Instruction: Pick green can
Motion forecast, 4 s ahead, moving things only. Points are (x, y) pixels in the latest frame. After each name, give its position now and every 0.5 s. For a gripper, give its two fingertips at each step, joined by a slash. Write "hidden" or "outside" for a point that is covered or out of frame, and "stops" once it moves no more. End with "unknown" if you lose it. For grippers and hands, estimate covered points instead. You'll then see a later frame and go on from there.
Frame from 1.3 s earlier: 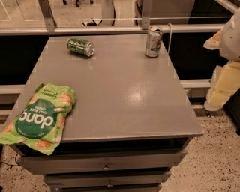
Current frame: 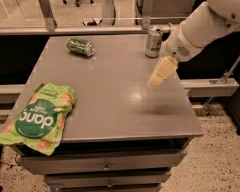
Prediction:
green soda can: (81, 47) (81, 47) (81, 47) (81, 47) (81, 47) (81, 47) (80, 47) (79, 44) (78, 40)
robot gripper with yellow fingers: (151, 85)/(153, 76) (125, 71)/(128, 63) (116, 66)/(119, 59) (102, 64)/(106, 57) (88, 60)/(92, 52) (79, 57)/(83, 47) (74, 54)/(79, 42) (75, 49)/(79, 39) (75, 45)/(79, 35)

